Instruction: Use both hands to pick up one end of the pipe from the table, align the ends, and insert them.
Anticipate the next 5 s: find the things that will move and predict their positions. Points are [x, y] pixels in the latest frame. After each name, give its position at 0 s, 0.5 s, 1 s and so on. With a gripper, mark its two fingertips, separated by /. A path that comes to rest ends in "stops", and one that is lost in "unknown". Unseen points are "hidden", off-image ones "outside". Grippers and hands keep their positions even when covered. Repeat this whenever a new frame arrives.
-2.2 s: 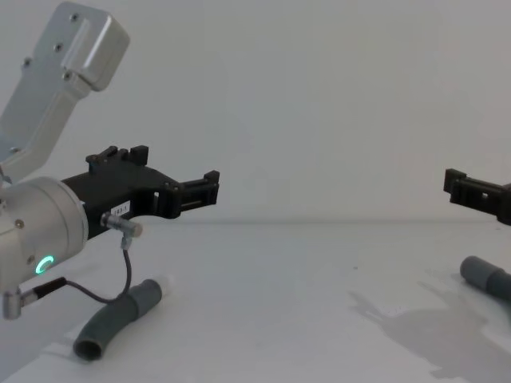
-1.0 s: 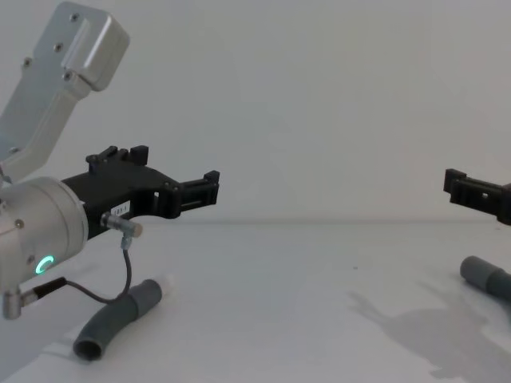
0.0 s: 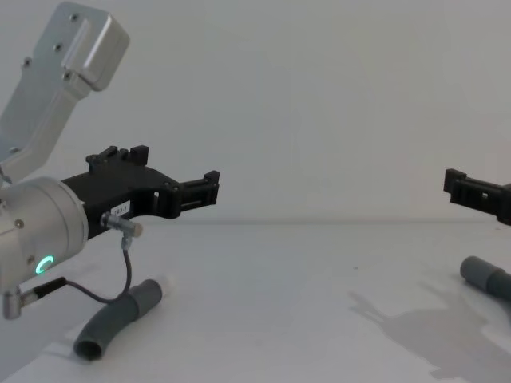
left gripper: [141, 154]/[212, 180] [141, 154]/[212, 180] [141, 154]/[212, 180] [136, 159]/[208, 186] [126, 171]/[199, 199] [109, 185]/[186, 210] [91, 199]/[173, 213] [79, 213]/[161, 217] [75, 231]/[156, 235] [76, 252]/[155, 259] [78, 272]/[155, 278]
right gripper: [450, 180]/[509, 160] [450, 180]/[509, 160] [450, 180]/[509, 160] [450, 185]/[509, 165] [451, 202]/[509, 183] [450, 218]/[509, 200] [450, 224]/[509, 205] stops

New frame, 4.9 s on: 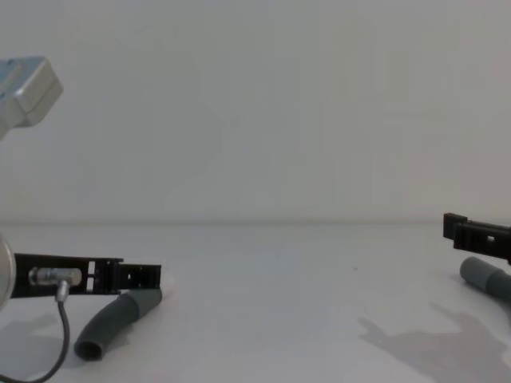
left gripper: [77, 271]/[154, 276] [86, 274]/[160, 280] [92, 278]/[165, 285] [96, 285]/[167, 292] [99, 291]/[169, 300] [101, 295]/[170, 304] [103, 294]/[171, 303] [105, 295]/[173, 303] [113, 297]/[172, 304] [125, 298]/[164, 304] [133, 299]/[158, 303]

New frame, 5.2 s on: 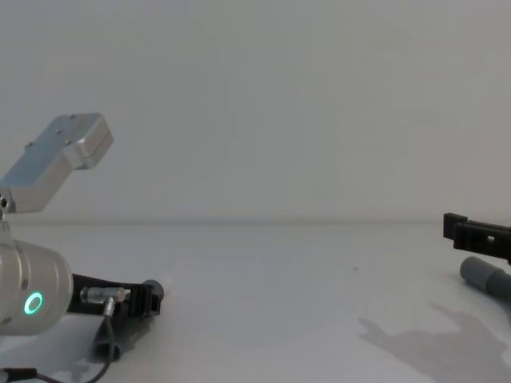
right gripper: [450, 226]/[509, 207] [465, 220]/[509, 206] [489, 214]/[509, 206] [480, 224]/[509, 217] [475, 236]/[509, 229] [480, 251]/[509, 243] [485, 266]/[509, 257] [488, 277]/[509, 267] [485, 280]/[509, 270] [485, 285]/[509, 274] [483, 286]/[509, 276]

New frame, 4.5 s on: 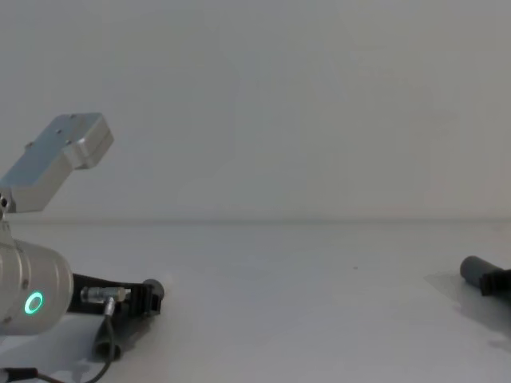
gray hose with white connector: [130, 314] [130, 314] [130, 314] [130, 314] [130, 314] [130, 314] [130, 314] [132, 314] [141, 300] [151, 269] [154, 248]
left gripper: [136, 300]/[155, 303] [136, 300]/[155, 303] [136, 300]/[155, 303] [136, 300]/[155, 303] [136, 300]/[155, 303] [136, 300]/[155, 303] [136, 300]/[155, 303] [138, 300]/[157, 303] [147, 287]/[166, 291] [158, 258]/[177, 262] [163, 238]/[182, 243]
right gripper: [485, 285]/[509, 274] [483, 286]/[509, 276] [484, 292]/[509, 281] [492, 293]/[509, 283] [502, 293]/[509, 284] [508, 293]/[509, 285] [508, 293]/[509, 285] [508, 293]/[509, 285] [509, 296]/[509, 288] stops

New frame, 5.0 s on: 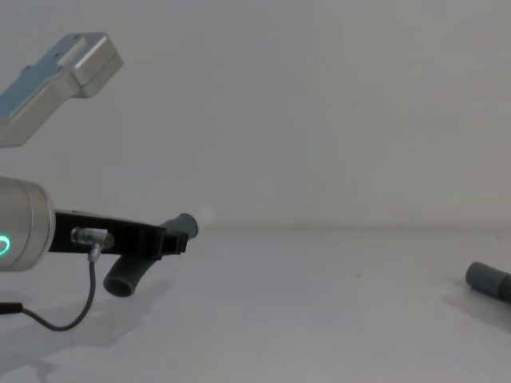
gray hose with white connector: [154, 248] [164, 249] [170, 249] [170, 246] [177, 240] [188, 232] [206, 237] [220, 244] [228, 253] [237, 258] [247, 260]
gray hose with gray socket: [505, 287] [501, 267] [499, 232] [493, 223] [481, 245] [469, 273] [467, 265] [465, 262] [461, 262] [457, 263] [453, 259]
left gripper: [163, 238]/[182, 243] [172, 238]/[190, 243] [177, 239]/[195, 243] [179, 235]/[196, 240] [188, 228]/[204, 234] [202, 221]/[216, 227] [224, 225]/[234, 233] [240, 233]/[247, 241] [249, 243]/[255, 251] [259, 248]/[263, 258] [269, 251]/[273, 261]
right gripper: [509, 298]/[509, 290] [509, 278]/[509, 270] [509, 245]/[509, 237] [505, 235]/[509, 227] [491, 257]/[502, 247] [476, 286]/[486, 273] [478, 281]/[487, 267] [481, 280]/[489, 264] [477, 281]/[484, 264] [471, 281]/[477, 263] [466, 278]/[473, 259]

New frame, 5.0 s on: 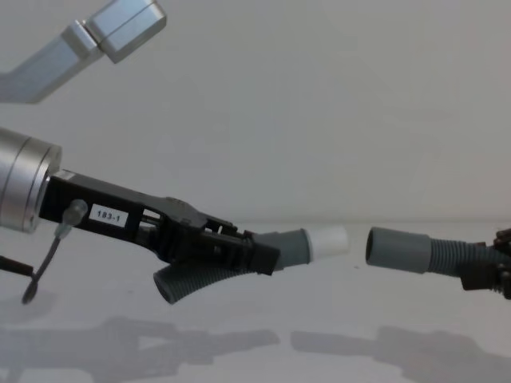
gray hose with white connector: [247, 260] [251, 262] [253, 264] [254, 266] [255, 267] [255, 267] [256, 269] [257, 273] stops
gray hose with gray socket: [453, 259] [449, 257] [446, 257] [445, 257] [444, 257] [443, 258] [441, 259] stops
left gripper: [269, 251]/[273, 261] [274, 254]/[277, 264] [276, 256]/[279, 266] [276, 258]/[280, 267] [277, 259]/[280, 269] [278, 259]/[281, 269] [278, 261]/[282, 271] [280, 265]/[283, 275] stops
right gripper: [466, 278]/[473, 259] [461, 276]/[467, 257] [457, 275]/[464, 256] [456, 275]/[462, 255] [454, 275]/[461, 254] [452, 276]/[459, 254] [449, 277]/[457, 255] stops

